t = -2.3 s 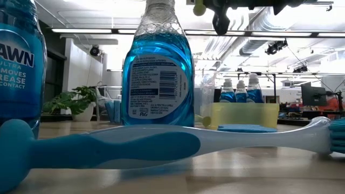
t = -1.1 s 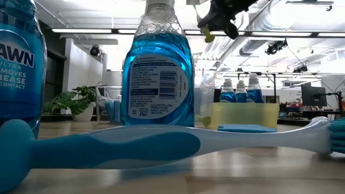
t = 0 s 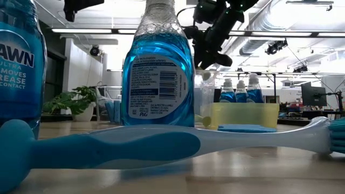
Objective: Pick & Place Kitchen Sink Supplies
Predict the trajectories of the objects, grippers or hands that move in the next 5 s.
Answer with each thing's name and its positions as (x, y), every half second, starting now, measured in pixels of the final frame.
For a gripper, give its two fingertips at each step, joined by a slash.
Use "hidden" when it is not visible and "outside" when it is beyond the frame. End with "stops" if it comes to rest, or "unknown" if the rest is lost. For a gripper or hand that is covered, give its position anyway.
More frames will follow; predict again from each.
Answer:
green and white dish brush: (192, 67) (191, 85) (190, 100) stops
robot's left gripper: (104, 0)/outside outside outside outside outside outside outside stops
robot's right gripper: (193, 70)/(196, 73) (193, 72)/(197, 75) (192, 69)/(199, 74) (192, 35)/(197, 42) (204, 0)/(207, 10) outside outside/(243, 16) (246, 1)/(221, 33) (174, 13)/(172, 39) (153, 6)/(155, 35) (150, 9)/(151, 38)

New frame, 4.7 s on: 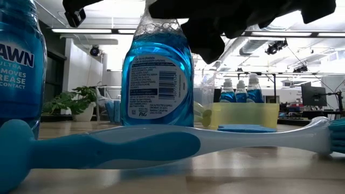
blue dish soap bottle: (158, 72) (158, 72) (155, 69) (153, 68) (176, 52) (207, 30) (223, 43) (237, 65) (232, 85) (227, 98) (225, 100)
robot's left gripper: outside outside outside outside outside (107, 6)/outside (109, 13)/outside (115, 25)/(118, 10) stops
robot's right gripper: (151, 14)/(153, 42) (150, 11)/(151, 36) (149, 11)/(150, 31) (147, 18)/(150, 36) (166, 10)/(171, 23) outside/(207, 6) (225, 14)/(230, 18) (231, 43)/(237, 46) (227, 63)/(234, 65) (220, 80)/(227, 80) (218, 82)/(224, 83)

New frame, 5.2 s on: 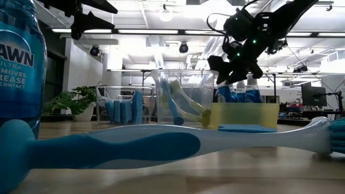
robot's left gripper: (115, 25)/(118, 12) (115, 25)/(118, 12) (115, 25)/(118, 12) (115, 25)/(117, 11) (115, 25)/(117, 11) (114, 19)/(114, 3) (104, 7)/outside (71, 0)/outside outside outside outside
robot's right gripper: (218, 83)/(224, 83) (215, 84)/(223, 85) (213, 85)/(221, 86) (211, 82)/(219, 83) (212, 82)/(220, 84) (210, 56)/(220, 62) (217, 17)/(220, 32) (228, 21)/(230, 38) (231, 14)/(230, 33) (236, 7)/(232, 28) (243, 4)/(237, 27)

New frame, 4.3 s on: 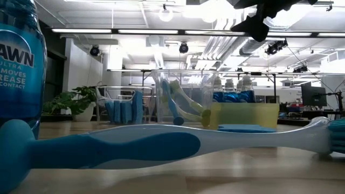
blue dish soap bottle: (9, 69) (9, 69) (9, 69) (9, 69) (9, 69) (17, 63) (30, 52) (57, 42) (138, 38) (187, 36) (186, 36)
robot's left gripper: (9, 2)/outside outside outside outside outside outside outside (66, 1)/outside (151, 13)/(154, 3) (166, 18)/(168, 11) (166, 19)/(168, 12)
robot's right gripper: (233, 9)/(231, 30) (239, 3)/(234, 26) (249, 13)/(243, 34) (252, 9)/(246, 33) (255, 8)/(248, 32) (259, 6)/(251, 30) (258, 6)/(250, 31) outside/(251, 22) outside/(230, 17) outside/(202, 20) outside/(178, 22)

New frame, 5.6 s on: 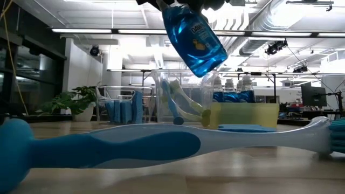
blue dish soap bottle: (190, 32) (193, 34) (196, 36) (214, 37) (235, 38) (257, 39) (248, 57) (245, 74) (241, 88) (238, 97) (234, 99)
robot's left gripper: (169, 16)/(172, 9) (171, 15)/(174, 8) (171, 17)/(175, 4) (158, 6)/outside (145, 2)/outside (156, 29)/(159, 24) (148, 30)/(150, 22) (141, 28)/(142, 19) stops
robot's right gripper: outside/(171, 21) (179, 4)/(174, 18) (181, 5)/(176, 20) (194, 26)/(191, 36) (219, 16)/(219, 22) (242, 19)/(243, 24) (235, 43)/(239, 47) (234, 57)/(241, 60) (231, 70)/(239, 73) (228, 82)/(236, 84) (227, 88)/(236, 89)

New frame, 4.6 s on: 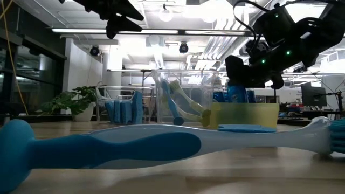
blue dish soap bottle: (237, 98) (234, 99) (230, 100) (227, 100) stops
blue sponge: (247, 132) (247, 132) (247, 132) (247, 132) (247, 132) (247, 132) (247, 132) (247, 132) (247, 132) (248, 131) (240, 92)
robot's left gripper: (141, 29)/(142, 19) (141, 29)/(142, 19) (141, 29)/(142, 19) (141, 29)/(142, 19) (141, 29)/(142, 19) (140, 27)/(141, 16) (140, 28)/(141, 17) (139, 30)/(140, 19) (137, 33)/(138, 22) (136, 34)/(138, 23) (135, 36)/(136, 25)
robot's right gripper: (228, 83)/(236, 85) (227, 88)/(236, 90) (222, 90)/(232, 93) (221, 89)/(231, 91) (229, 73)/(238, 76) (232, 45)/(236, 53) (245, 66)/(241, 79) (265, 103)/(255, 113) (251, 125)/(249, 134) (251, 135)/(250, 139) (246, 125)/(246, 125)

